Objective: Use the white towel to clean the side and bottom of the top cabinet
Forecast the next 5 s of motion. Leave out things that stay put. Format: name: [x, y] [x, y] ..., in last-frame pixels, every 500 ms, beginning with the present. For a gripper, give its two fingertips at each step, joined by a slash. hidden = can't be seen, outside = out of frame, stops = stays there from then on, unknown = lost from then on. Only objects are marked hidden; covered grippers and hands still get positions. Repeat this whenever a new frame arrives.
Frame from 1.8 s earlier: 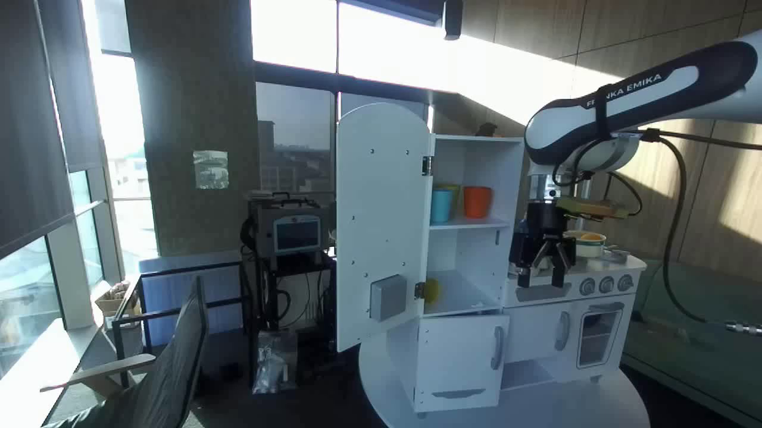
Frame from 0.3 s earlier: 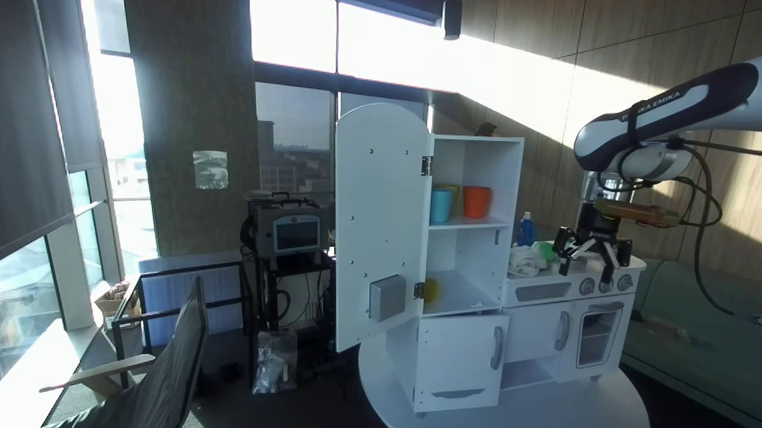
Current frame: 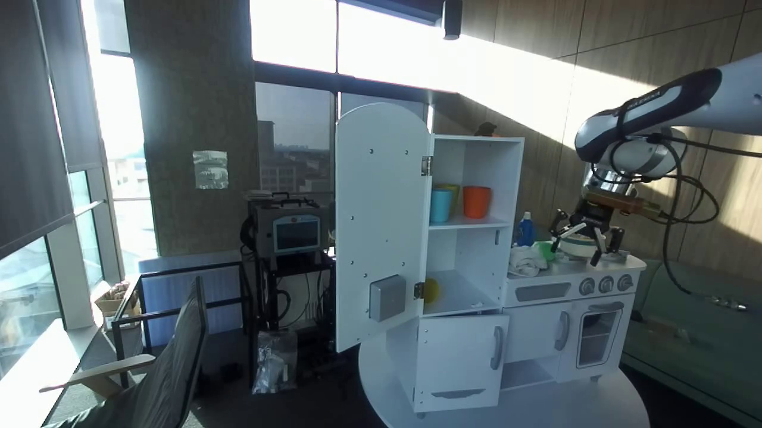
white towel: [526, 259] [526, 259] [526, 259] [526, 259] [526, 258] [526, 257] [526, 244] [520, 229] [515, 218] [522, 199] [524, 193]
gripper: [594, 265]/[556, 254] [571, 260]/[538, 248] [557, 257]/[528, 245] [541, 264]/[514, 252] [531, 263]/[520, 258] [537, 255]/[535, 254] [534, 234]/[532, 232] [516, 206]/[515, 203] [504, 195]/[503, 193] [517, 175]/[516, 172] [523, 165]/[522, 163]

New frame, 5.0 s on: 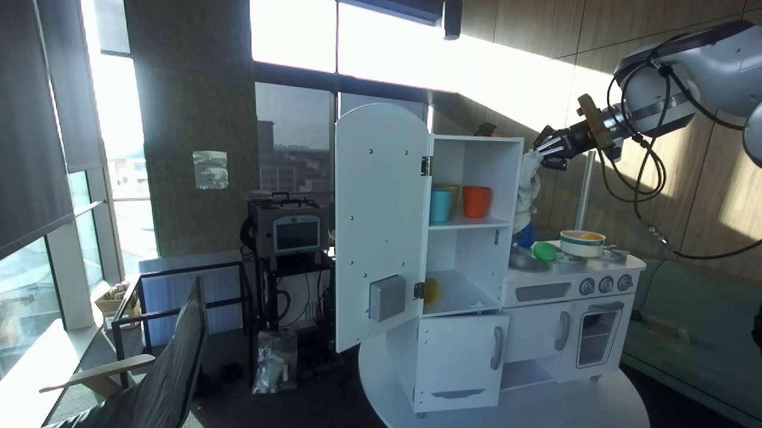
white towel: [524, 193] [516, 210] [512, 237] hidden hidden [517, 226] [519, 240] [536, 255] [554, 270] [559, 284] [540, 296]
gripper: [523, 165]/[522, 163] [506, 183]/[505, 180] [499, 212]/[498, 210] [495, 209]/[493, 207] [500, 187]/[498, 185] [508, 202]/[507, 200] [509, 221]/[507, 218] [532, 226]/[530, 224] [569, 235]/[565, 233] [584, 252]/[580, 252] [559, 272]/[555, 272]

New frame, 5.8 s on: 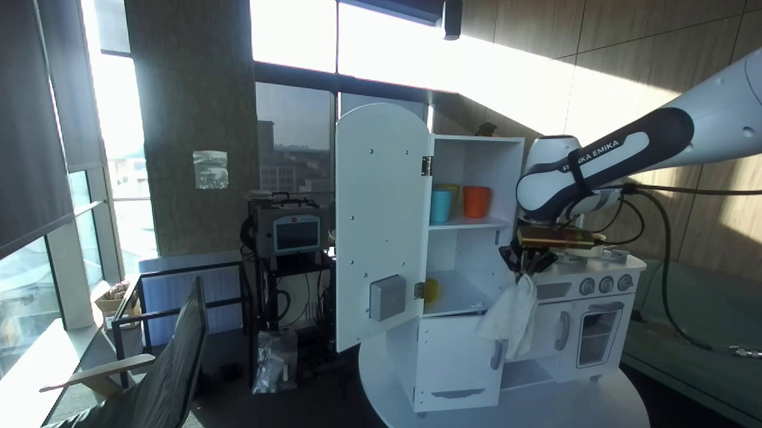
white towel: [510, 316] [501, 335] [497, 317] [483, 301] [479, 317] [479, 322] [479, 321] [481, 318] [482, 316] [482, 317] [473, 320]
gripper: [523, 283]/[520, 283] [512, 302]/[509, 302] [499, 277]/[496, 278] [477, 262]/[474, 262] [470, 286]/[468, 286] [462, 300]/[460, 301] [462, 301]/[459, 301] [470, 295]/[468, 295] [474, 295]/[471, 295] [472, 295]/[469, 296] [465, 297]/[462, 298]

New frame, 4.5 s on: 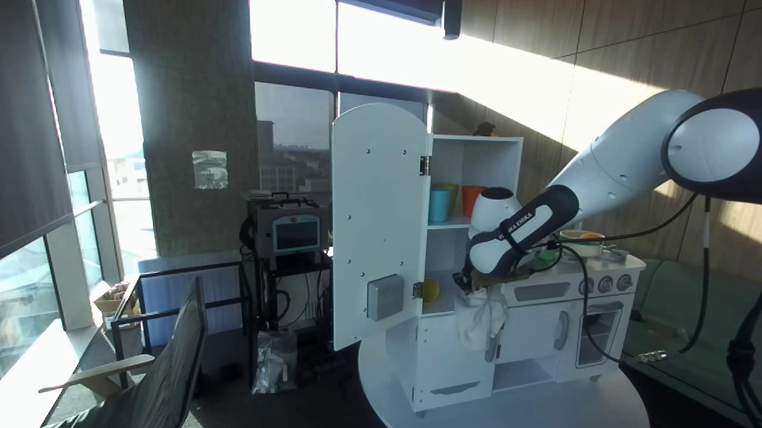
white towel: [482, 316] [473, 320] [465, 323] [461, 323] [466, 323] [480, 304] [495, 284] [568, 266] [572, 235] [550, 232] [525, 237]
gripper: [472, 295]/[469, 296] [465, 297]/[463, 298] [449, 302]/[447, 303] [448, 302]/[446, 303] [454, 301]/[451, 302] [469, 299]/[466, 299] [498, 250]/[495, 250] [580, 224]/[576, 224] [587, 198]/[583, 198] [556, 201]/[553, 200] [525, 215]/[522, 214]

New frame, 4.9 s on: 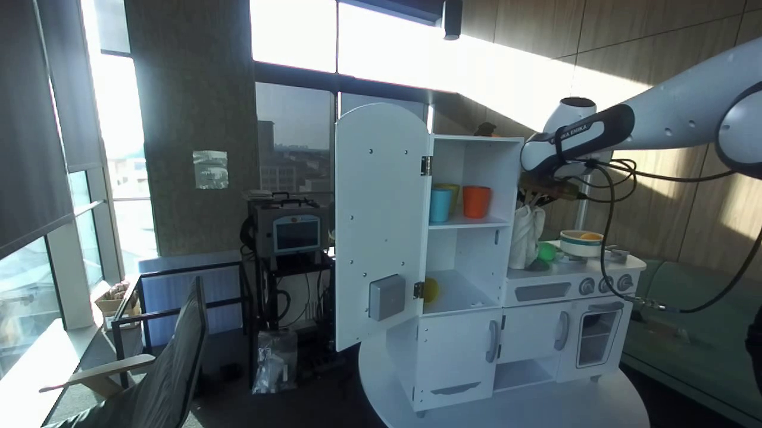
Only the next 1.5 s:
white towel: [525, 237] [525, 242] [527, 249] [530, 256]
gripper: [526, 211]/[523, 210] [527, 224]/[524, 223] [539, 225]/[522, 222] [580, 218]/[545, 218]

